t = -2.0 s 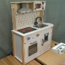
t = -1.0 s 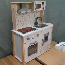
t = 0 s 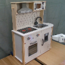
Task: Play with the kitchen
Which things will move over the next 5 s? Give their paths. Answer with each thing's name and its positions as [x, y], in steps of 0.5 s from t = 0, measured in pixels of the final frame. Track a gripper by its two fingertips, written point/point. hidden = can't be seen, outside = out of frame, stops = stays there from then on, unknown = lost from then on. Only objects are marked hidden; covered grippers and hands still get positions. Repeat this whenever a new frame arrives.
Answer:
gripper: [51, 36]/[55, 35] [50, 32]/[54, 32] [49, 29]/[53, 28] [48, 26]/[52, 25] [48, 22]/[52, 21] [48, 19]/[52, 18] [47, 16]/[50, 15] [45, 14]/[48, 14] [42, 13]/[46, 12] [41, 12]/[45, 11] [39, 11]/[43, 11]

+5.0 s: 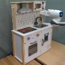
white toy microwave door: [39, 6] [39, 6] [39, 6] [39, 6] [39, 6] [39, 6] [39, 6] [40, 6] [40, 6] [41, 6] [41, 6]
gripper: [39, 11]/[43, 11] [39, 10]/[42, 9] [38, 9]/[41, 8] [36, 9]/[40, 8] [35, 9]/[39, 8] [34, 8]/[38, 8] [35, 8]/[35, 8] [36, 8]/[36, 8] [37, 8]/[37, 8] [38, 8]/[38, 8] [39, 8]/[39, 8]

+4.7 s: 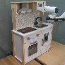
gripper: [39, 8]/[39, 8] [40, 8]/[40, 8] [41, 6]/[41, 6] [40, 5]/[43, 5] outside outside outside outside outside outside/[41, 0] outside/[41, 1]

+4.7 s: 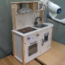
gripper: outside/[41, 1] outside/[41, 1] outside/[41, 2] outside/[41, 3] outside/[41, 4] outside/[41, 4] outside/[40, 4] outside/[39, 5] outside/[38, 6] [37, 1]/[38, 7] [37, 1]/[37, 7]

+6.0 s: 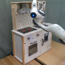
white toy microwave door: [42, 6] [42, 6] [42, 6] [43, 6] [44, 6] [46, 6] [47, 6] [47, 6] stops
gripper: [36, 2]/[36, 8] [36, 6]/[36, 6] [38, 7]/[38, 7] [41, 7]/[41, 7] [43, 7]/[43, 7] [45, 7]/[45, 7] [47, 7]/[47, 7] [47, 7]/[47, 7] [47, 4]/[46, 10] [44, 5]/[44, 11] [42, 7]/[43, 13]

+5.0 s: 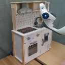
gripper: [42, 7]/[43, 13] [42, 10]/[44, 16] [42, 13]/[44, 19] [43, 16]/[46, 21] [43, 20]/[47, 25] [43, 24]/[47, 28] [42, 27]/[46, 29] [42, 28]/[46, 30] [42, 30]/[46, 31] [41, 33]/[45, 34] [40, 35]/[43, 36]

